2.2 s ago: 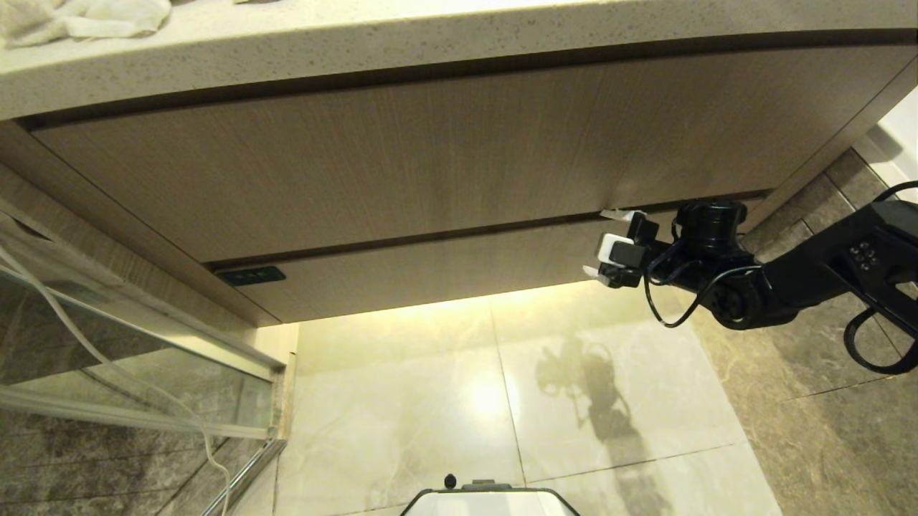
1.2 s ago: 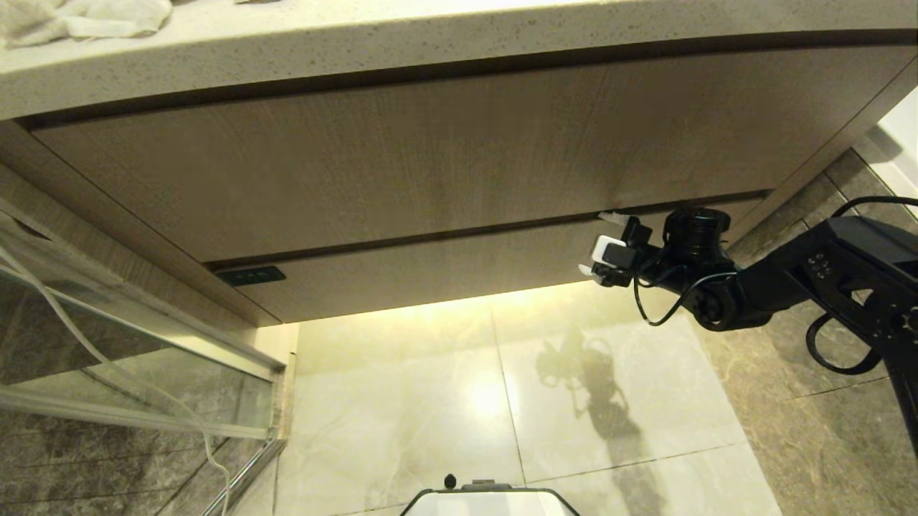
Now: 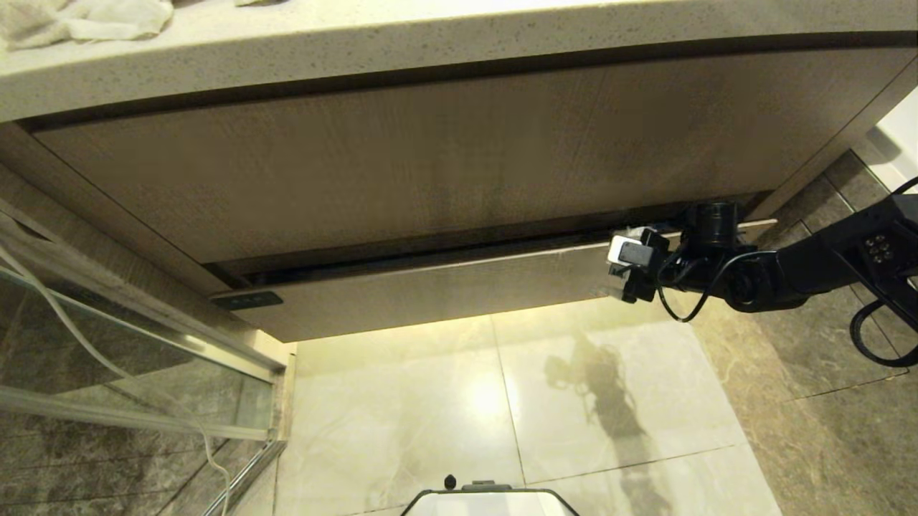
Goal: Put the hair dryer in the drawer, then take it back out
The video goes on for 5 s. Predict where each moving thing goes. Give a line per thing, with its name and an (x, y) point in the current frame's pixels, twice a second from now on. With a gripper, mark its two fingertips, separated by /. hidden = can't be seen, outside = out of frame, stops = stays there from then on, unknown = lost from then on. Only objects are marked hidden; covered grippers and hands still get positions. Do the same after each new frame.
wooden drawer: (493, 280) (496, 295) (499, 303) (500, 308) (503, 314) (506, 324) (509, 335) (513, 347) (517, 358) stops
white hair dryer: hidden (648, 230) (653, 240) (656, 244) (659, 251) (663, 262) (670, 275) (677, 290) (683, 303) (687, 309) (687, 310)
robot's right gripper: (603, 301)/(616, 249) (616, 316)/(628, 263) (648, 315)/(671, 257) (742, 335)/(804, 292) (805, 362)/(898, 342) (885, 376)/outside outside outside outside (914, 471)/outside (776, 375)/(839, 362)

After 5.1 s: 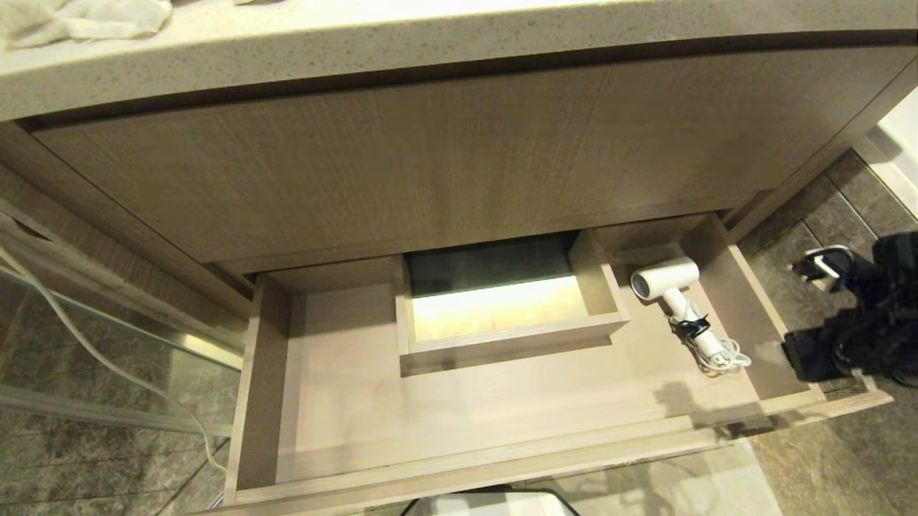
white hair dryer: (687, 310) (687, 310) (687, 310) (687, 310) (687, 310) (687, 310) (687, 310) (688, 309) (693, 306) (698, 302) (706, 297)
robot's right gripper: (762, 354)/(825, 340) (717, 301)/(770, 285) (686, 303)/(732, 291) (675, 316)/(720, 305) (670, 307)/(715, 296) (664, 305)/(709, 297) (662, 307)/(707, 299) (660, 309)/(703, 301) (668, 310)/(692, 305) (674, 302)/(692, 298) (684, 294)/(703, 290)

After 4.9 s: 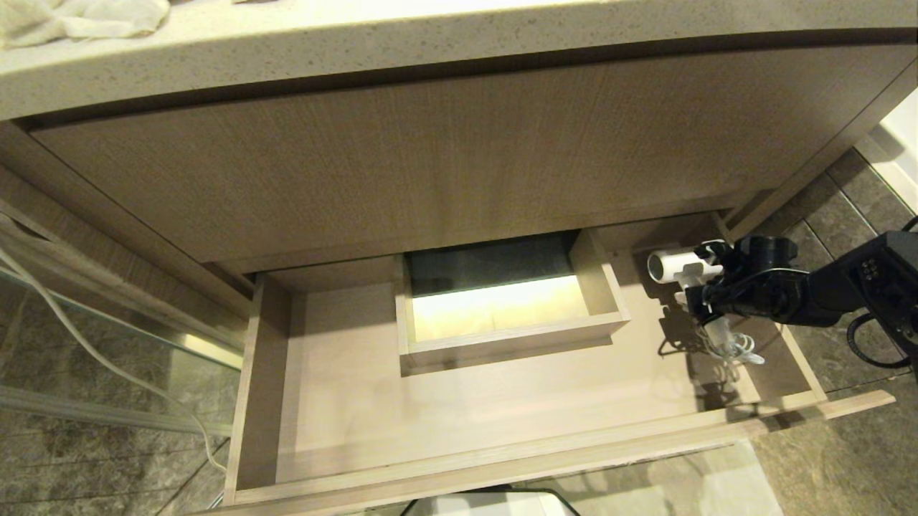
wooden drawer: (518, 363) (518, 363) (518, 363) (518, 363) (518, 363) (518, 363) (518, 363) (518, 364) (514, 369) (509, 378) (506, 385)
white hair dryer: (701, 300) (722, 290) (766, 285) (842, 278) (891, 258) hidden hidden hidden hidden hidden hidden
robot's right gripper: (681, 296)/(699, 292) (697, 286)/(718, 282) (730, 285)/(754, 280) (816, 293)/(850, 286) outside outside outside outside outside outside outside

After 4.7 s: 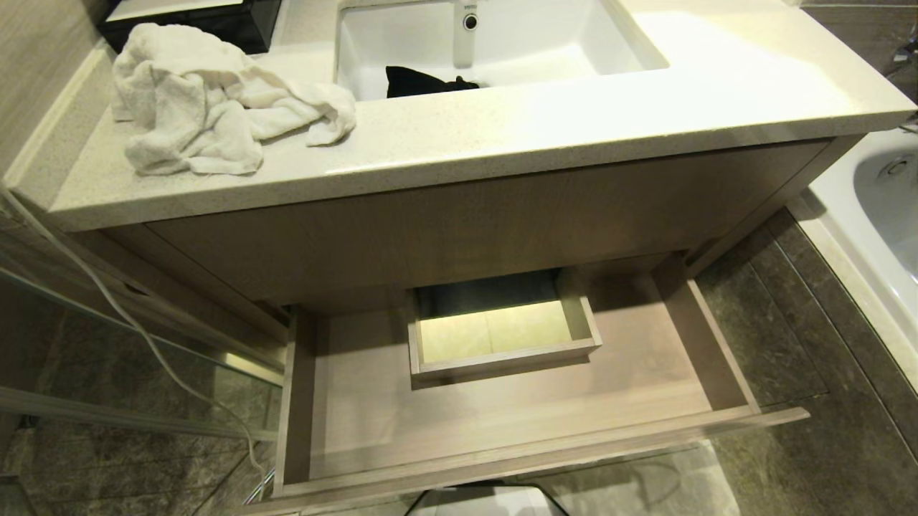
wooden drawer: (508, 381) (505, 387) (505, 388) (505, 388) (505, 388) (505, 388) (505, 388) (505, 388) (505, 389) (505, 391) (507, 410)
white hair dryer: hidden hidden hidden hidden (894, 86) (806, 95) (765, 109) (769, 104) (783, 99) (795, 96) (794, 98)
robot's right gripper: outside outside outside outside (892, 115)/outside (786, 97)/(819, 88) (731, 127)/(757, 118) (741, 117)/(769, 107) (761, 110)/(790, 96) (770, 108)/(801, 93) (771, 109)/(801, 94)

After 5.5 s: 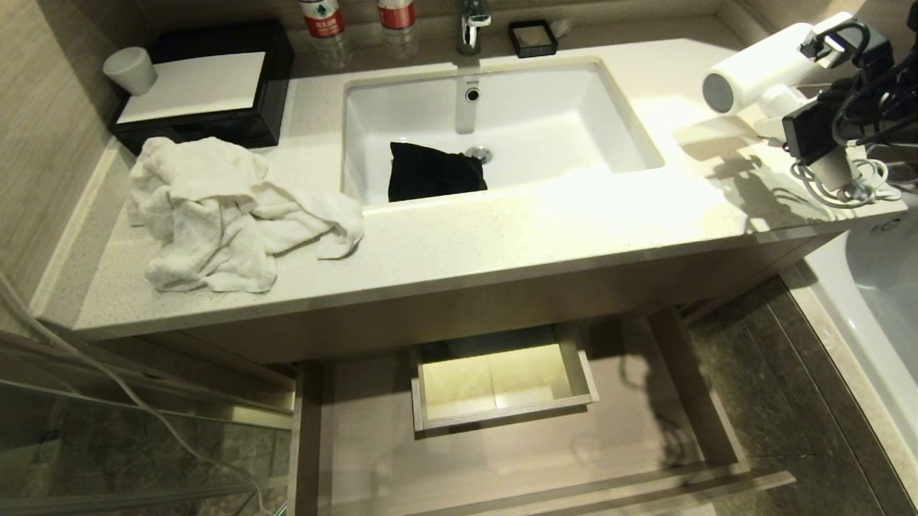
white hair dryer: (792, 109) (770, 128) (756, 140) stops
robot's right gripper: (764, 120)/(793, 105) (740, 145)/(765, 129) (723, 150)/(755, 130) (726, 147)/(775, 115) (775, 142)/(823, 109) (885, 158)/(887, 156) outside outside outside outside outside

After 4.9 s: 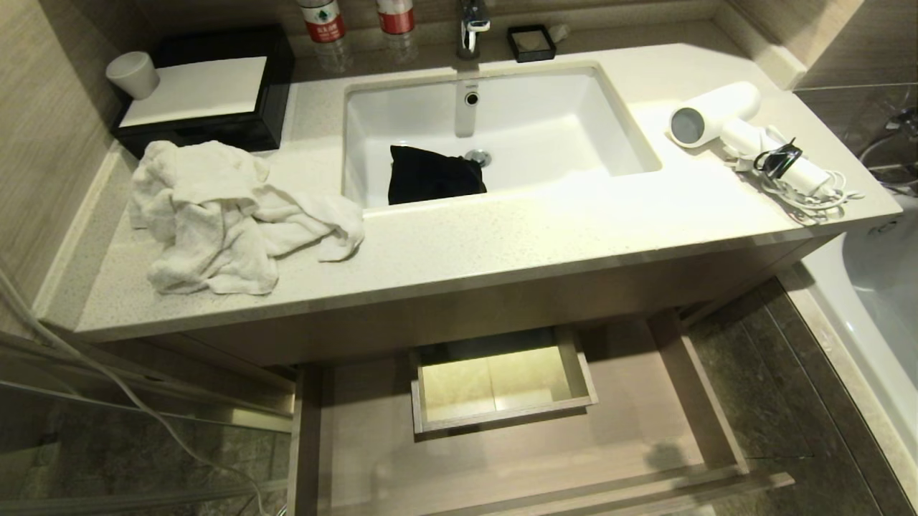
wooden drawer: (509, 433) (510, 432) (512, 429) (515, 425) (520, 419) (521, 419) (521, 407) (517, 378) (514, 363) (512, 352) (511, 345)
white hair dryer: (756, 143) (771, 130) (789, 111) (823, 68) (861, 12) (873, 2) (866, 1) (871, 4) stops

